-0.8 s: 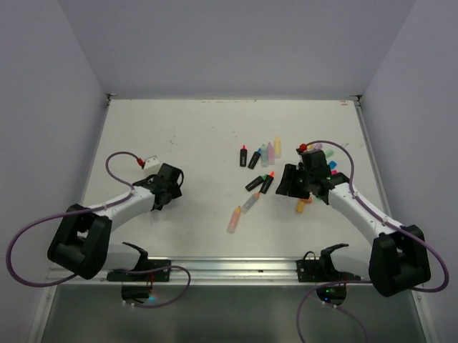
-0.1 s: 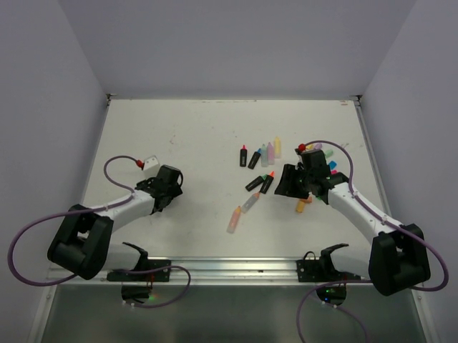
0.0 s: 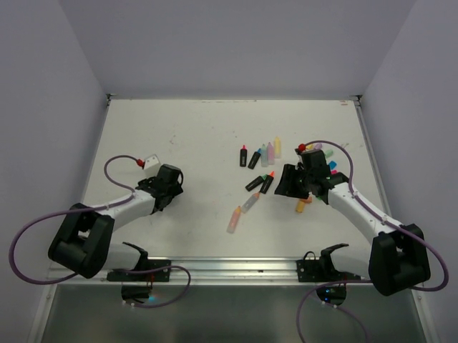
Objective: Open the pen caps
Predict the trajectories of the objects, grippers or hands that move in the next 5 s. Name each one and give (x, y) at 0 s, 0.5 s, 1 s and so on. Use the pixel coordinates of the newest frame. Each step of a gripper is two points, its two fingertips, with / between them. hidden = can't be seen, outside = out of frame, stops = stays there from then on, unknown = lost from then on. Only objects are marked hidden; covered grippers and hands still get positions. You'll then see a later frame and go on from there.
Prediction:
black highlighter with purple tip: hidden hidden (194, 182) (208, 186) (223, 193) (228, 197) (226, 204) (224, 202) (232, 203) (245, 208) (254, 217)
dark purple pen cap: hidden hidden (195, 169) (212, 175) (228, 181) (233, 186) (231, 193) (233, 190) (266, 192) (287, 202) (294, 210)
robot's left gripper: (156, 196)/(174, 188) (160, 193)/(169, 188) (172, 194)/(177, 192) (211, 191)/(215, 192) (222, 197)/(226, 198) (226, 199)/(230, 201) (224, 197)/(235, 204) (230, 209)/(232, 210) (234, 207)/(235, 208) (253, 217)/(255, 218) (252, 218)/(257, 220)
robot's right gripper: (275, 192)/(287, 194) (277, 190)/(288, 192) (274, 186)/(285, 187) (239, 190)/(248, 188) (227, 184)/(235, 184) (227, 183)/(228, 183) (225, 189)/(227, 189) (225, 189)/(226, 189) (263, 180)/(266, 180) (287, 205)/(290, 206) (290, 205)/(297, 208)

